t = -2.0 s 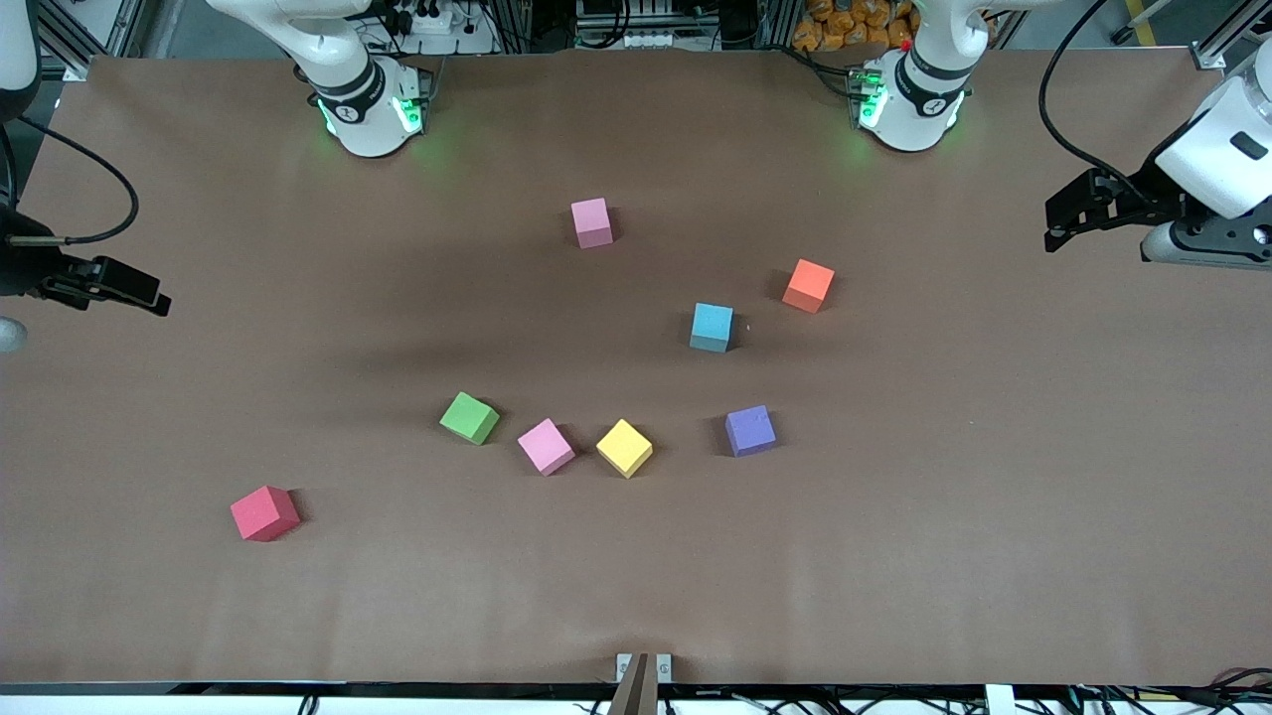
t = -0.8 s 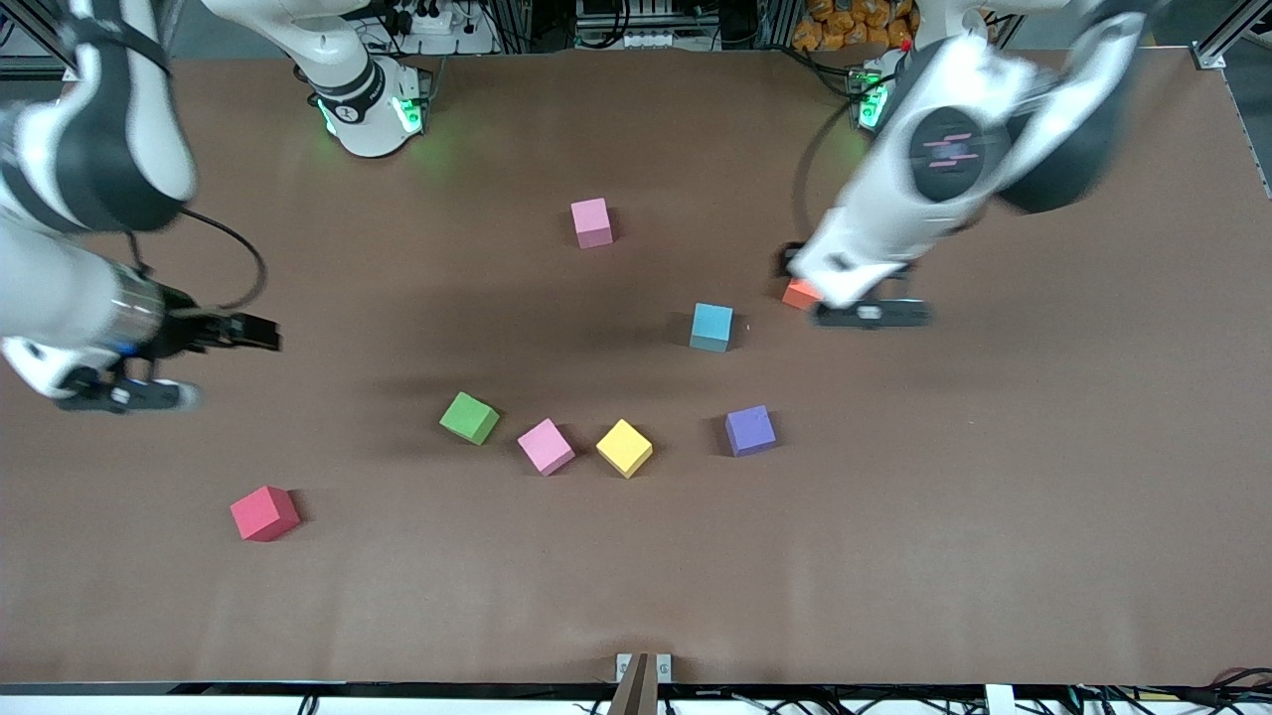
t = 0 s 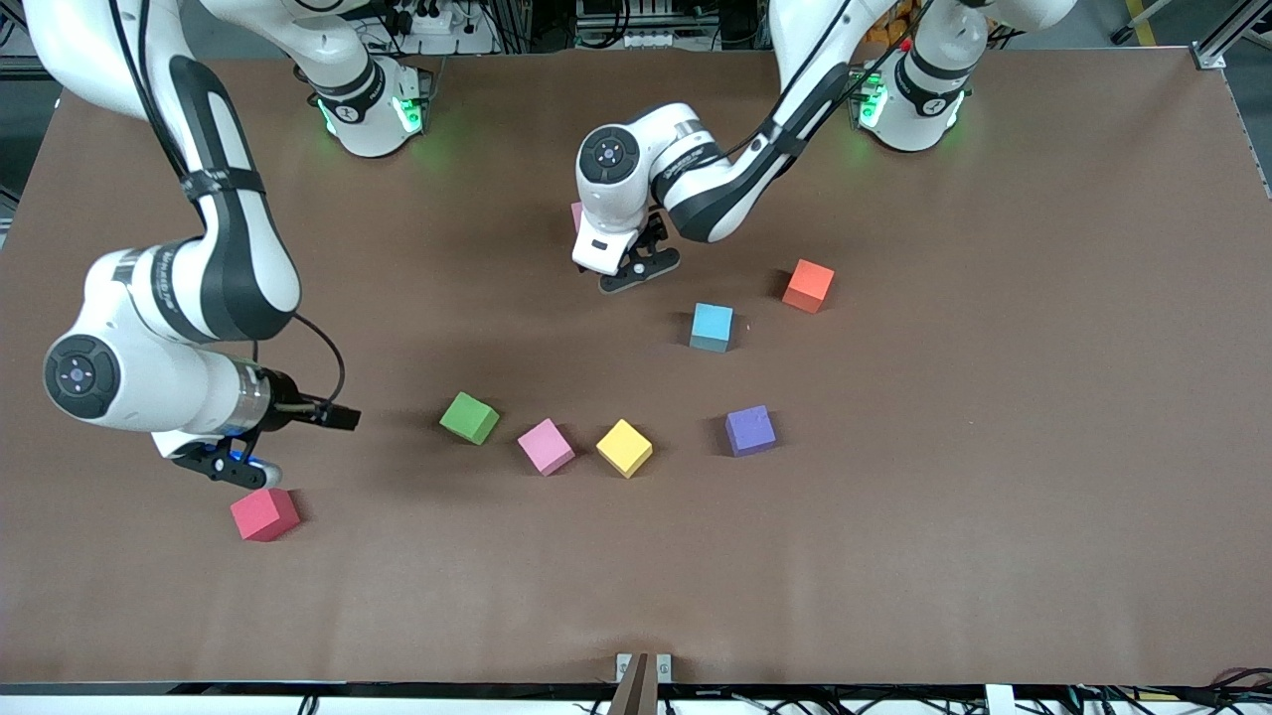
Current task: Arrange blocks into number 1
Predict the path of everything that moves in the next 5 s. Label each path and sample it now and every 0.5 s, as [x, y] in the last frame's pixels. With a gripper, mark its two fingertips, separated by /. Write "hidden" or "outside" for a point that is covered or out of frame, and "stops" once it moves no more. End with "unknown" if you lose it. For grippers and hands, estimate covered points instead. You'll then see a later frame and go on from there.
pink block: [592, 222] hidden hidden [592, 222] hidden hidden hidden hidden hidden hidden [590, 266]
green block: [469, 417] [469, 417] [469, 417] [469, 417] [469, 417] [469, 417] [469, 416] [464, 415] [448, 414] [443, 406] [453, 391]
robot's left gripper: [597, 268]/[644, 248] [581, 254]/[625, 232] [564, 239]/[609, 220] [565, 231]/[609, 213] [575, 232]/[605, 221] [570, 258]/[601, 255] [572, 271]/[602, 274] [574, 272]/[604, 273] [575, 272]/[605, 271] [563, 267]/[610, 266] [566, 297]/[619, 290]
robot's right gripper: [300, 400]/[355, 417] [322, 409]/[367, 439] [342, 414]/[381, 448] [390, 416]/[430, 448] [421, 417]/[463, 446] [438, 418]/[480, 445] [448, 409]/[490, 434] [459, 405]/[488, 421] [440, 408]/[470, 422] [423, 396]/[454, 407] [422, 383]/[454, 391]

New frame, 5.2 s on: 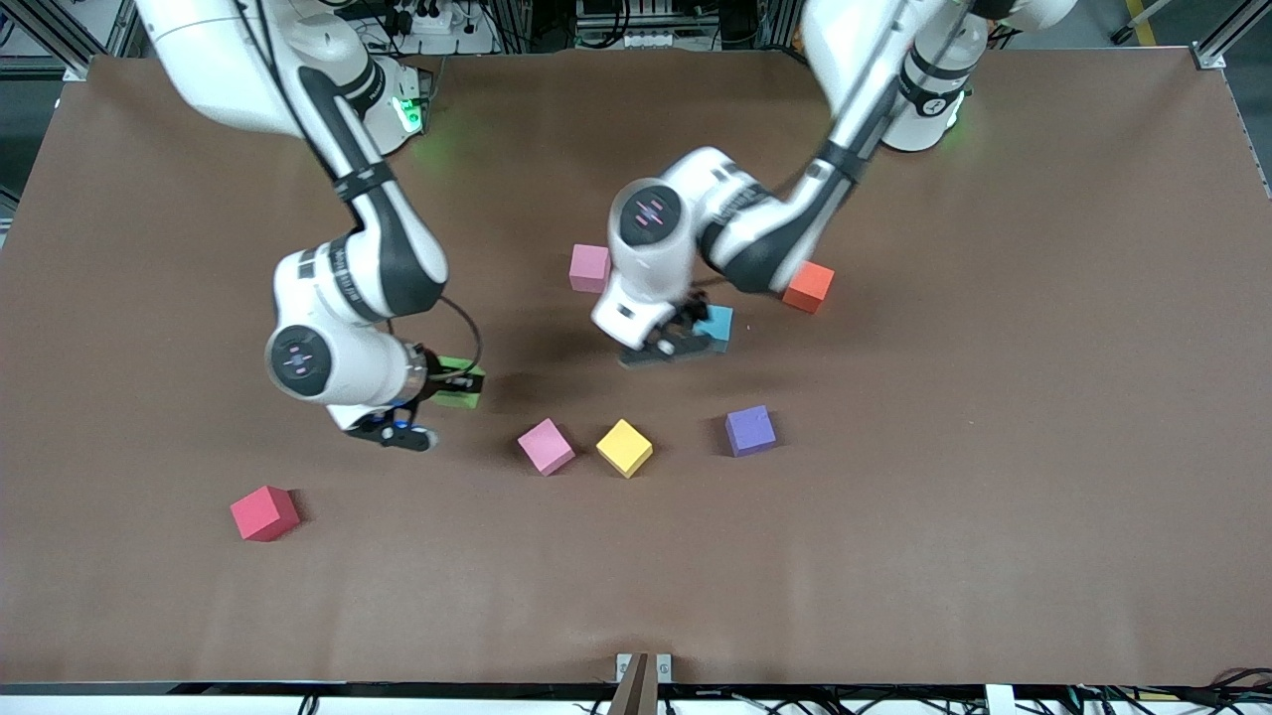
green block: [457, 383] [502, 358] [546, 332] [585, 309] [587, 305] stops
light blue block: [712, 328] [712, 328] [712, 328] [712, 328] [712, 328] [712, 328] [712, 328] [699, 303] [664, 236] [607, 195] hidden
robot's left gripper: [625, 335]/[680, 325] [683, 353]/[739, 348] [689, 314]/[742, 318] [689, 307]/[740, 315] [686, 312]/[736, 320] [681, 319]/[730, 327] [685, 323]/[725, 329] [683, 314]/[716, 314] [645, 228]/[679, 226] [593, 182]/[625, 181] [571, 211]/[601, 208]
robot's right gripper: [441, 375]/[474, 382] [516, 346]/[551, 347] [557, 316]/[589, 315] [567, 297]/[599, 298] [570, 292]/[603, 292] [557, 298]/[607, 299] [495, 342]/[548, 350] [442, 421]/[496, 418] [434, 465]/[487, 456] [460, 465]/[510, 457] [458, 467]/[508, 457]

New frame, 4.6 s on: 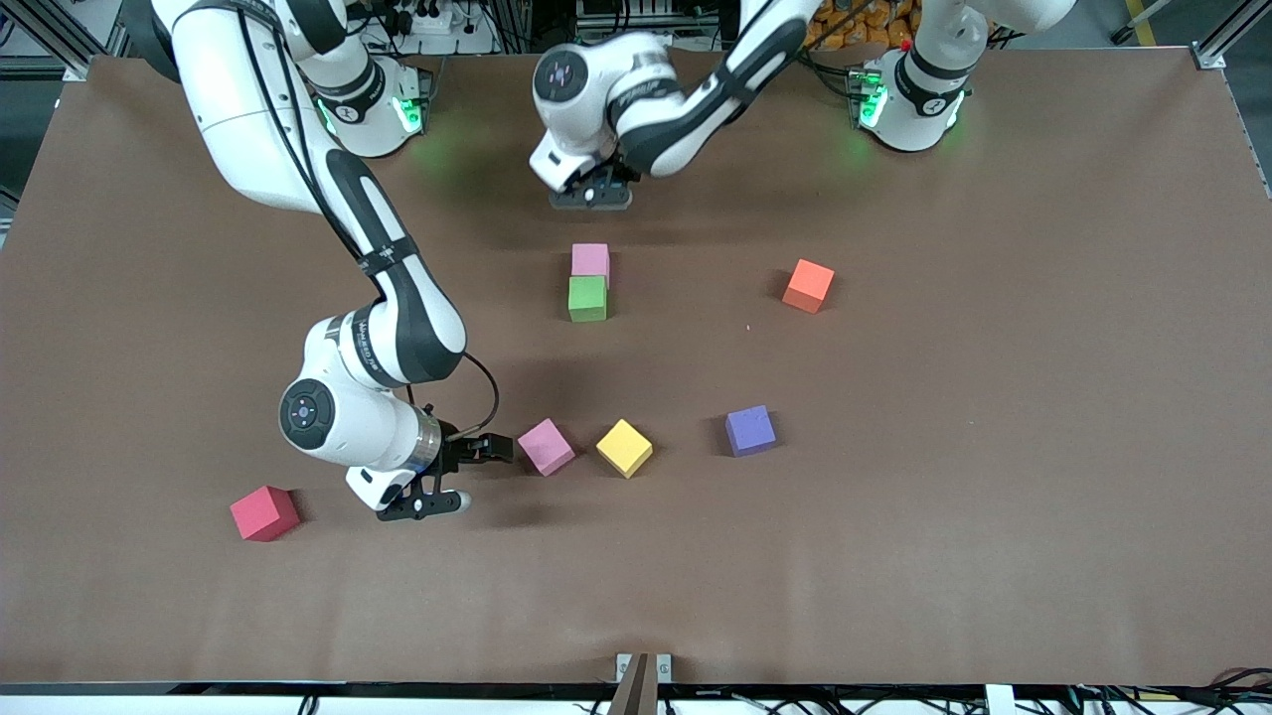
light blue block: [598, 191] hidden hidden hidden hidden hidden [592, 234] stops
pink block: [547, 447] [547, 447] [547, 447] [547, 447] [547, 447] [547, 447] [547, 447] [547, 447] [547, 453] [560, 413] [574, 371]
robot's left gripper: [589, 187]/[620, 185] [570, 213]/[600, 210] [576, 228]/[607, 226] [575, 232]/[605, 231] [576, 234]/[606, 233] [563, 234]/[611, 233] [556, 224]/[606, 222] [586, 217]/[639, 214] [679, 296]/[737, 293] [755, 353]/[813, 349] [752, 413]/[806, 401]
robot's right gripper: [459, 465]/[509, 457] [458, 467]/[508, 457] [471, 463]/[521, 449] [489, 458]/[537, 436] [497, 457]/[543, 434] [511, 456]/[557, 432] [518, 452]/[564, 427] [523, 448]/[568, 423] [529, 451]/[558, 435] [525, 417]/[556, 408] [565, 352]/[597, 350]

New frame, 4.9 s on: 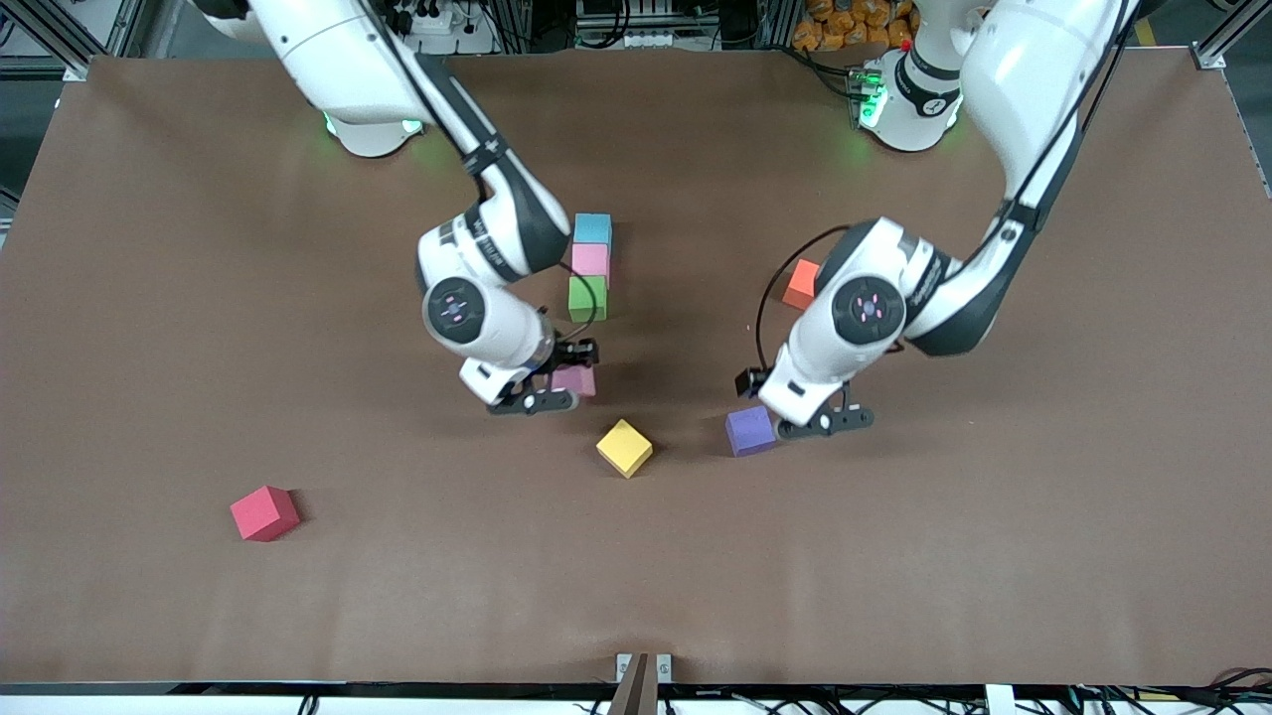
pink block: [572, 375] [579, 360] [586, 344] [587, 337] stops
purple block: [749, 431] hidden hidden hidden hidden hidden [694, 340] [645, 250] [590, 151] [591, 169] [592, 187]
robot's left gripper: [751, 396]/[807, 387] [745, 431]/[796, 412] [727, 433]/[776, 411] [723, 442]/[771, 420] [721, 444]/[767, 427] [730, 443]/[762, 433] [672, 352]/[705, 344] [600, 219]/[630, 211] [575, 152]/[604, 148] [577, 179]/[605, 176] [580, 190]/[609, 188]
robot's right gripper: [557, 363]/[589, 360] [568, 335]/[599, 333] [575, 322]/[606, 319] [575, 316]/[605, 313] [544, 328]/[594, 326] [484, 345]/[539, 341] [377, 382]/[441, 373] [200, 383]/[276, 386] [95, 348]/[169, 362] [66, 319]/[139, 330] [69, 317]/[142, 326]

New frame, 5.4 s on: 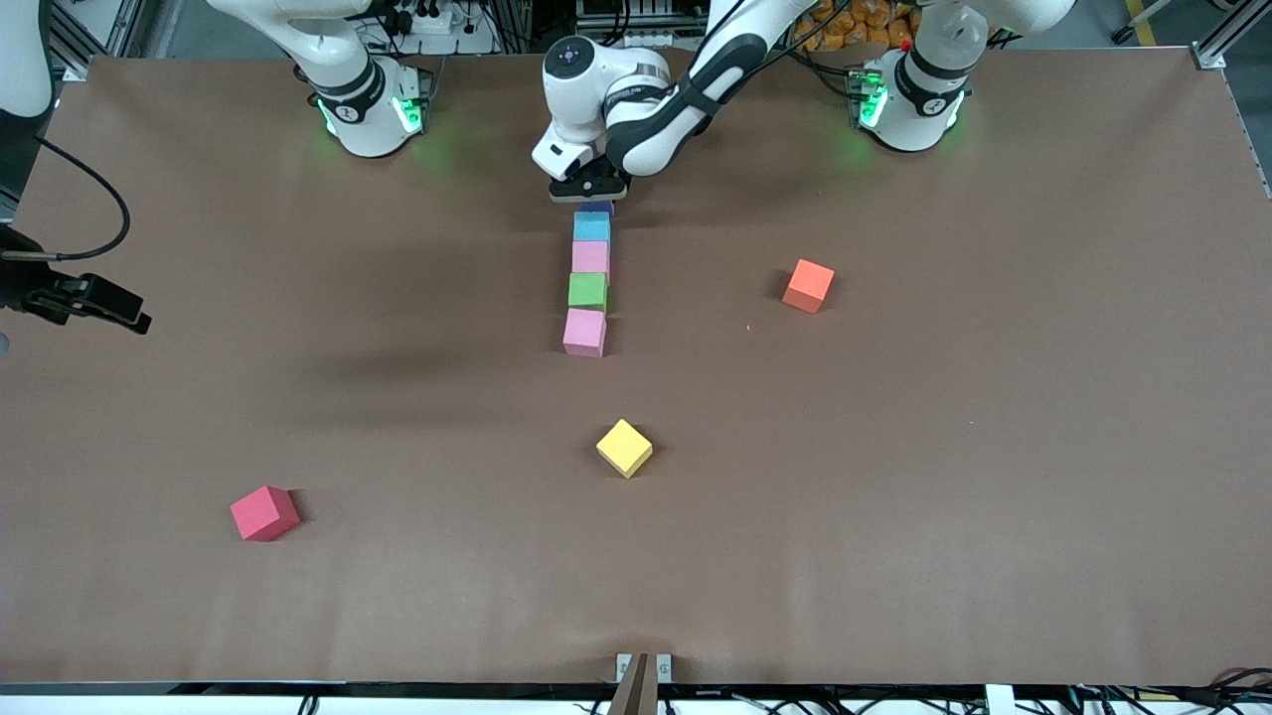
robot's left gripper: [580, 200]/[609, 198] [576, 204]/[605, 202] [577, 208]/[606, 205] [574, 215]/[605, 213] [561, 213]/[608, 209] [557, 206]/[606, 200] [615, 308]/[672, 294] [801, 432]/[863, 413] [894, 389]/[963, 374] [964, 330]/[1042, 321] [1050, 251]/[1139, 243]

